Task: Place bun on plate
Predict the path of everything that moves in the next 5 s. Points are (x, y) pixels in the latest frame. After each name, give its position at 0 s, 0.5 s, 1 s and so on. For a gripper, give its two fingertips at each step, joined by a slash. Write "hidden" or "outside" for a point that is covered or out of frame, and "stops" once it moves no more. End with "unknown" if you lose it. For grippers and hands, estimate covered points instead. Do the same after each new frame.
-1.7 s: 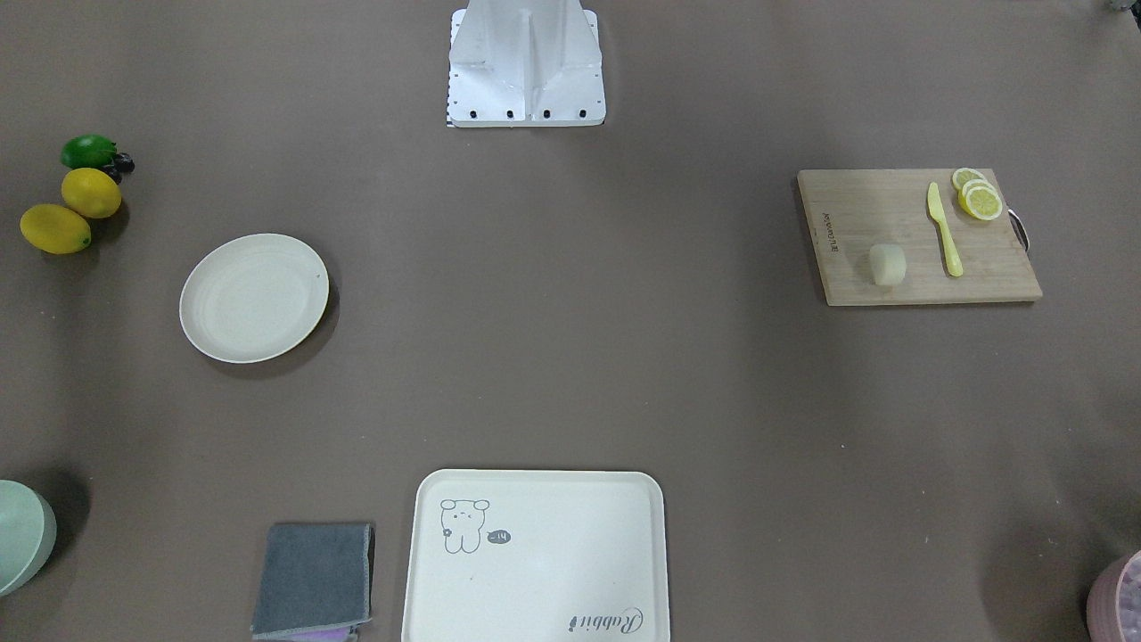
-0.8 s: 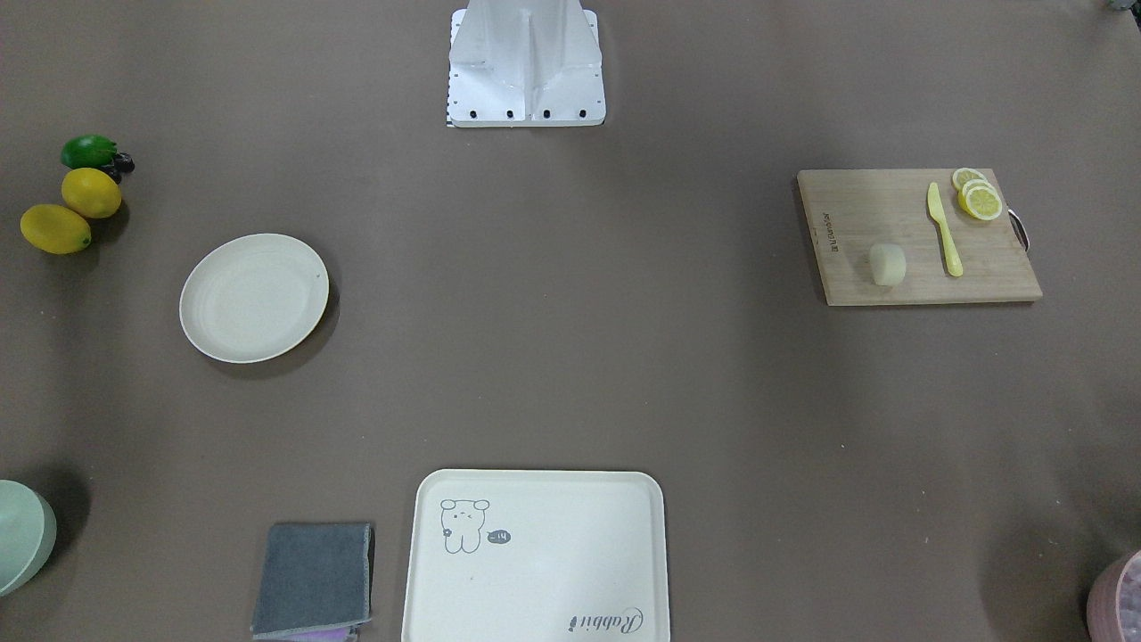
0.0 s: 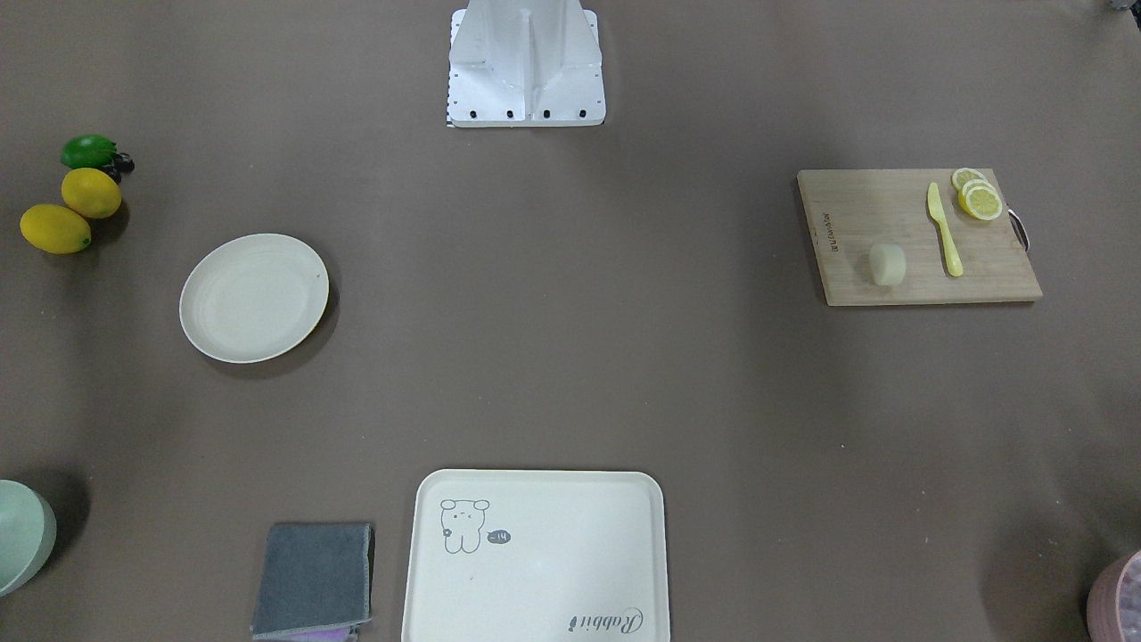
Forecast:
round white plate: (255, 298) (255, 298) (255, 298) (255, 298) (255, 298) (255, 298) (255, 293) (255, 284) (361, 269) (475, 252) (516, 257)
robot's left gripper: outside outside outside outside outside outside outside outside outside (1063, 260)/(1004, 262) (975, 266)/(918, 272)
robot's right gripper: outside (29, 319)/outside (27, 316)/outside (52, 317)/outside (150, 317)/(96, 341) (188, 304)/(128, 332) (207, 299)/(159, 323) (191, 312)/(187, 314) (265, 295)/(262, 296) (407, 263)/(405, 264) (462, 268)/(460, 269)

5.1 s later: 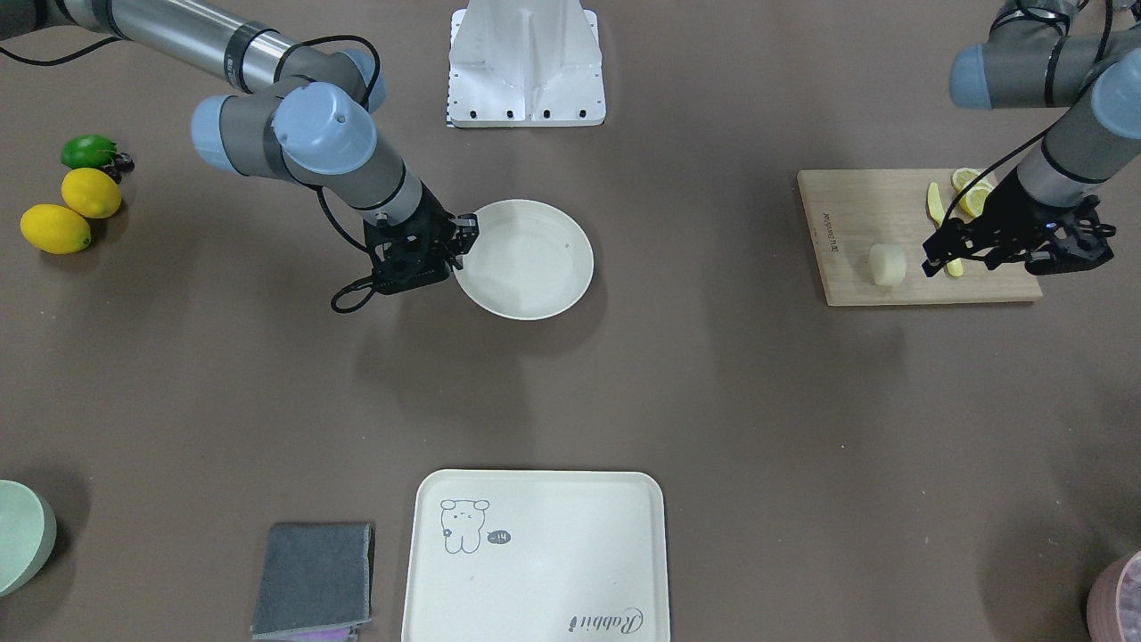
round white plate: (522, 259) (529, 264) (536, 269) (543, 274) stops
pale steamed bun: (886, 264) (886, 264) (886, 264) (886, 264) (881, 261) (852, 257) (728, 251) (603, 245) (577, 257) (559, 270) (551, 276)
robot's left gripper: (962, 267)/(906, 273) (919, 272)/(864, 279) (917, 271)/(863, 279) (906, 265)/(860, 271) (892, 260)/(863, 263) (871, 250)/(849, 251) (738, 234)/(715, 237) (605, 234)/(582, 238) (581, 271)/(558, 276) (565, 269)/(541, 273) (563, 269)/(534, 274)
robot's right gripper: (469, 272)/(466, 273) (476, 281)/(473, 281) (478, 278)/(476, 279) (490, 273)/(468, 279) (506, 264)/(452, 278) (502, 265)/(446, 280) (392, 307)/(331, 320) (169, 336)/(106, 353) (57, 315)/outside (30, 304)/outside (29, 302)/outside

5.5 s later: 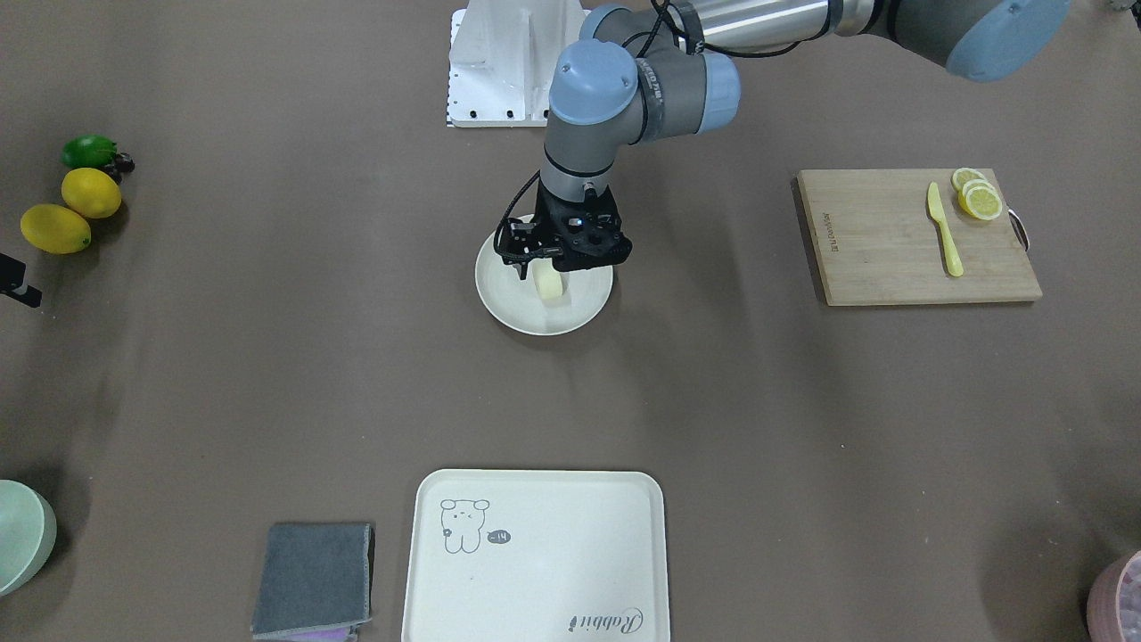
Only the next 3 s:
robot's left gripper: (587, 266)/(528, 275) (773, 298)/(706, 300) (1091, 334)/(1016, 324) outside outside outside outside
robot's right gripper: (33, 303)/outside (6, 314)/outside outside outside outside outside outside

